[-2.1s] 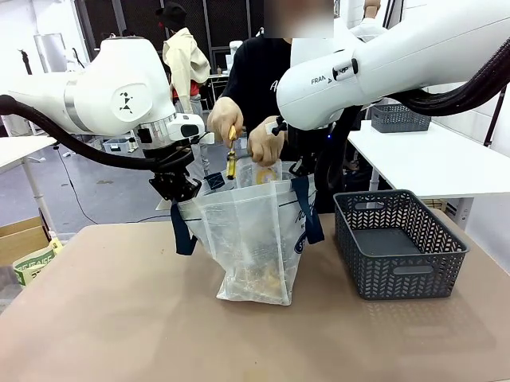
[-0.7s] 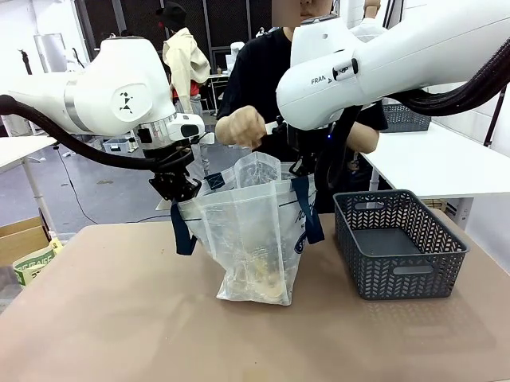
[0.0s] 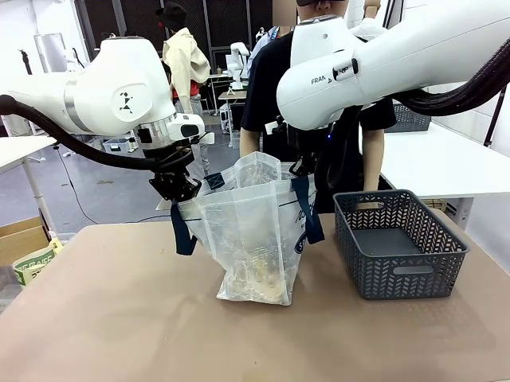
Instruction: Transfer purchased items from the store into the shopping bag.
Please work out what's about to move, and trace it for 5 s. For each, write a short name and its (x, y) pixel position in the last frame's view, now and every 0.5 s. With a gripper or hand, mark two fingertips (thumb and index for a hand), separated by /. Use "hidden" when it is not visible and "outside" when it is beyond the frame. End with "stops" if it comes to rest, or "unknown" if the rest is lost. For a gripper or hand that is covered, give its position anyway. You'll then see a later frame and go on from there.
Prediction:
gray plastic basket: (397, 245) (397, 245) (397, 245) (397, 245) (390, 226) (394, 197) (406, 166) (425, 147) (449, 148) (461, 149) (463, 149)
hand on the left: outside outside outside outside outside outside outside (401, 137)/(413, 153) (431, 141)/(442, 149) (443, 144)/(452, 152) (430, 147)/(436, 157)
hand on the right: (363, 216)/(369, 225) (363, 216)/(368, 225) (361, 212)/(367, 223) (359, 196)/(368, 209) (363, 180)/(373, 191) (369, 161)/(378, 170) (374, 140)/(380, 148) (386, 128)/(391, 136) (399, 131)/(406, 138) outside (410, 132)/(410, 142)
robot's left gripper: (187, 217)/(186, 217) (187, 217)/(186, 217) (187, 217)/(186, 217) (187, 217)/(186, 217) (187, 217)/(186, 217) (189, 216)/(188, 216) (205, 210)/(204, 210) (222, 202)/(222, 202) (231, 198)/(231, 198) (239, 195)/(239, 195) (238, 195)/(238, 195)
robot's right gripper: (312, 193)/(311, 193) (312, 193)/(311, 193) (312, 193)/(311, 193) (312, 193)/(311, 193) (312, 193)/(311, 193) (310, 192)/(309, 192) (297, 189)/(297, 189) (286, 185)/(285, 185) (281, 184)/(281, 184) (277, 185)/(277, 185) (272, 186)/(272, 186)

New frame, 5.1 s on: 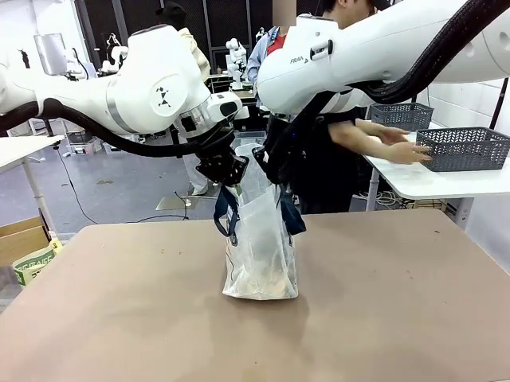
gray plastic basket: (401, 118) (401, 118) (401, 118) (401, 118) (401, 118) (400, 119) (415, 127) (427, 132) (431, 133) stops
hand on the left: (428, 148)/(433, 158) (361, 196)/(353, 204) (320, 221)/(315, 232) (344, 216)/(338, 226) (348, 216)/(343, 226) (344, 216)/(339, 226) (342, 216)/(337, 226) stops
hand on the right: (410, 132)/(410, 142) outside outside outside outside (392, 111)/(393, 118) (404, 119)/(405, 125) (415, 124)/(414, 130) (419, 121)/(416, 127) (419, 117)/(414, 123) outside
robot's left gripper: (239, 195)/(238, 195) (236, 195)/(236, 195) (237, 195)/(236, 195) (242, 195)/(241, 195) (249, 191)/(248, 191) (254, 190)/(247, 191) (268, 179)/(245, 187) (275, 173)/(243, 187) (277, 188)/(244, 199) (268, 194)/(243, 200) (262, 196)/(253, 197)
robot's right gripper: (271, 186)/(271, 186) (270, 186)/(270, 186) (269, 189)/(269, 189) (266, 187)/(265, 187) (264, 186)/(264, 186) (264, 187)/(264, 187) stops

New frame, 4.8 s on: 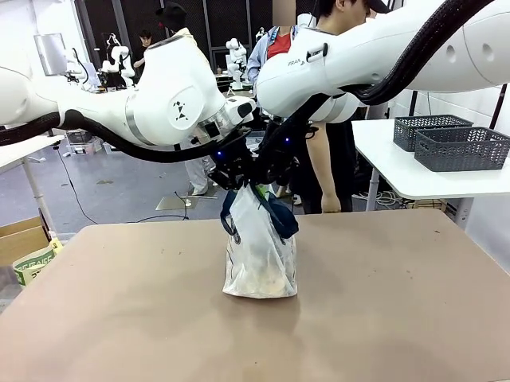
translucent shopping bag with navy handles: (260, 236) (259, 236) (260, 235) (260, 234) (261, 232) (261, 231) (261, 231) (261, 231) (261, 231) (251, 224) (233, 206)
hand on the left: (340, 213)/(335, 223) (340, 214)/(335, 224) (342, 214)/(336, 224) (345, 215)/(340, 224) (349, 216)/(343, 226) (356, 216)/(350, 226) (360, 216)/(355, 226) (366, 216)/(360, 225) (367, 215)/(362, 225) (371, 214)/(366, 224) (375, 213)/(369, 223)
robot's left gripper: (264, 195)/(248, 198) (258, 196)/(257, 196) (259, 196)/(257, 196) (259, 196)/(258, 196) (259, 196)/(258, 196) (259, 196)/(258, 197) (259, 196)/(258, 197) (259, 196)/(258, 197) (259, 196)/(258, 197) (254, 195)/(252, 196) (232, 171)/(231, 171)
robot's right gripper: (262, 189)/(262, 189) (260, 190)/(260, 190) (260, 190)/(260, 190) (264, 183)/(257, 181) (287, 173)/(263, 165) (330, 171)/(301, 168) (351, 146)/(340, 164) (350, 143)/(337, 158) stops

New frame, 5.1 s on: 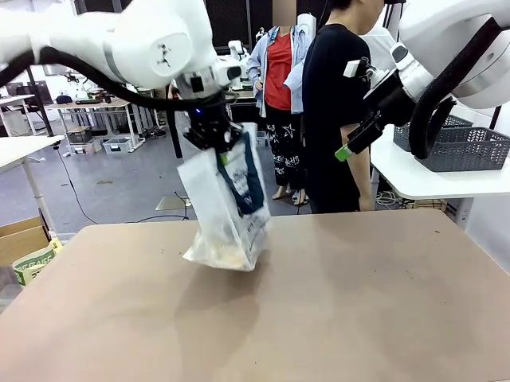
translucent shopping bag with navy handles: (228, 200) (155, 169) (78, 178) (71, 186) (63, 195) (56, 203) (55, 217) (54, 232) stops
hand on the left: (375, 213)/(369, 223) (371, 212)/(366, 222) (369, 211)/(363, 221) (368, 211)/(363, 221) (368, 211)/(362, 221) (367, 211)/(362, 220) (366, 210)/(360, 220) (364, 209)/(359, 219) stops
robot's left gripper: (222, 162)/(221, 162) (149, 132)/(147, 132) (69, 138)/(67, 138) (55, 150)/(54, 149) (57, 160)/(55, 160) (45, 168)/(43, 168) (42, 189)/(40, 189) (41, 202)/(39, 202) (47, 199)/(37, 198) (56, 190)/(26, 187) (63, 168)/(19, 162)

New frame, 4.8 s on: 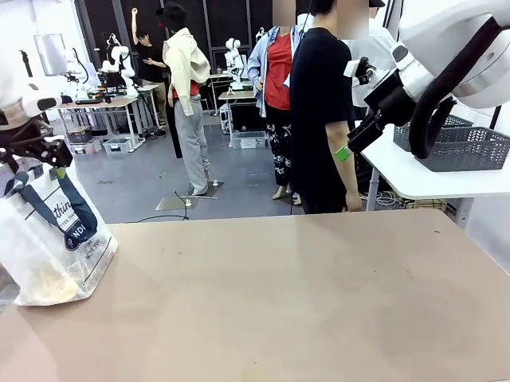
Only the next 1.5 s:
robot's left gripper: (60, 176)/(18, 171) (87, 159)/(48, 155) (117, 155)/(95, 151) (120, 156)/(112, 154)

